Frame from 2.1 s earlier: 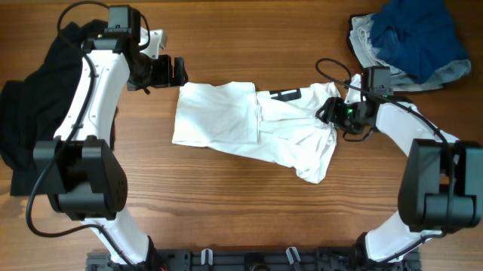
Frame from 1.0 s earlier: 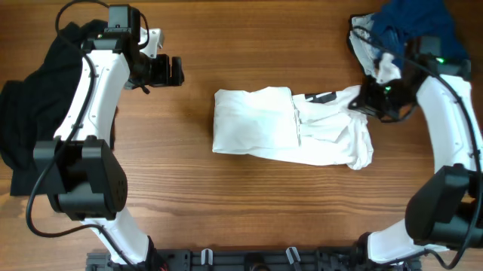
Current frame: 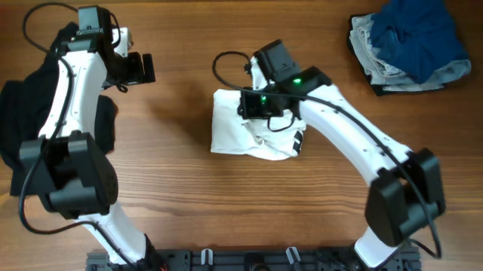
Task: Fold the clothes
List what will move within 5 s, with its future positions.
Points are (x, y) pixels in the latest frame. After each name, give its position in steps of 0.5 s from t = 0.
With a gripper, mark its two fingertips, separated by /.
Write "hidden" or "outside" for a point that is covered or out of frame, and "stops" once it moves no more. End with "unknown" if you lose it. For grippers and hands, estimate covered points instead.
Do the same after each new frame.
robot's right gripper: (236, 112)/(239, 112) (222, 123)/(236, 121) (261, 108)/(285, 107) (271, 120)/(294, 121) (278, 118)/(284, 118) (254, 104)/(254, 104) (206, 139)/(210, 138) (233, 111)/(252, 109) (250, 111)/(267, 111) (258, 107)/(270, 108) (263, 102)/(263, 102)

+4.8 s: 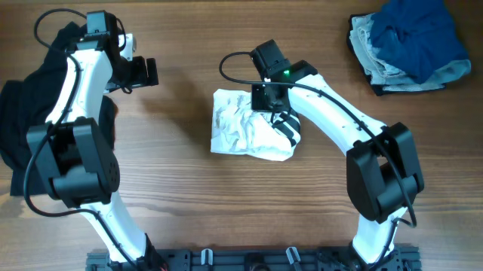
white T-shirt with black print: (254, 126) (253, 126) (252, 126) (251, 125) (251, 124) (251, 124) (244, 130) (239, 136) (233, 143) stops
robot's right gripper: (263, 103)/(264, 103) (244, 89)/(244, 89) (210, 102)/(217, 100) (223, 124)/(241, 119) (222, 135)/(237, 126) (236, 134)/(237, 134) (218, 150)/(218, 149) (208, 169)/(226, 154) (257, 104)/(280, 97) (246, 124)/(261, 116) (248, 121)/(249, 121)

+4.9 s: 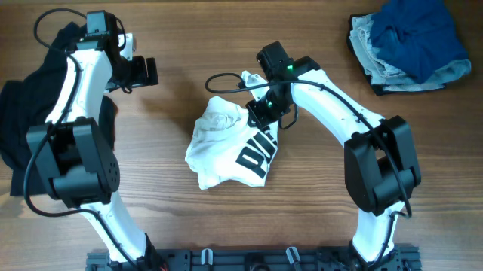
white T-shirt with black print: (232, 144) (229, 136) (224, 137) (225, 136) (229, 133) (239, 130) (250, 127) (257, 125) stops
robot's left gripper: (123, 84)/(157, 79) (123, 83)/(157, 78) (123, 83)/(157, 78) (123, 83)/(157, 78) (123, 83)/(157, 78) (123, 83)/(157, 78) (119, 84)/(153, 78) (90, 94)/(122, 79) stops
robot's right gripper: (249, 123)/(250, 122) (231, 98)/(231, 98) (205, 112)/(226, 97) (232, 130)/(239, 126) (257, 139)/(257, 139) (308, 113)/(309, 113) (253, 107)/(270, 102) (250, 130)/(269, 125) (258, 128)/(266, 127) (285, 143)/(285, 143) (288, 155)/(302, 152)

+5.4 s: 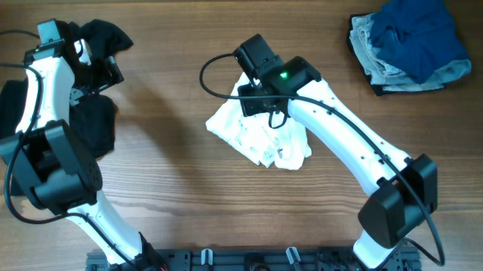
white T-shirt with black print: (260, 124) (260, 124) (260, 125) (259, 126) (257, 124) (255, 123) (255, 122) (257, 120) (272, 111) (269, 110) (276, 97)
robot's right gripper: (244, 103)/(267, 96) (243, 114)/(257, 107) (248, 105)/(248, 105) (217, 100)/(217, 100) (204, 132)/(220, 118) (239, 141)/(255, 124) (231, 155)/(250, 128) (247, 138)/(254, 129) (260, 123)/(263, 121) (263, 114)/(267, 111) (274, 103)/(278, 101)

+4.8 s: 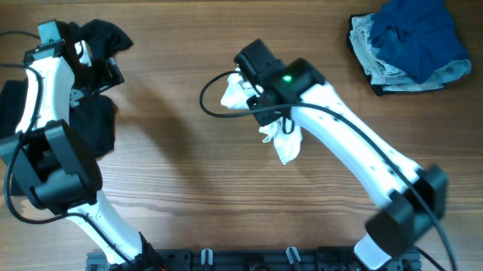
white T-shirt with black print: (270, 106) (285, 83) (319, 42) hidden hidden hidden (437, 23) (424, 33) (421, 35) stops
robot's right gripper: (268, 107)/(272, 105) (285, 97)/(289, 95) (362, 26)/(368, 26) outside (472, 10)/(477, 10) (453, 19)/(458, 19) (415, 22)/(419, 23) (385, 2)/(428, 4) outside (416, 19)/(448, 32) outside/(477, 4)

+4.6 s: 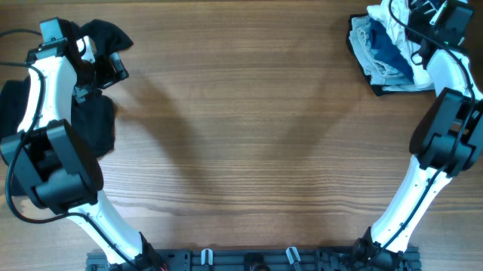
robot's right gripper: (416, 19)/(448, 32) outside outside outside (393, 27)/(452, 23) (363, 109)/(410, 107) (353, 132)/(395, 129) (350, 139)/(391, 135) (344, 142)/(382, 139) stops

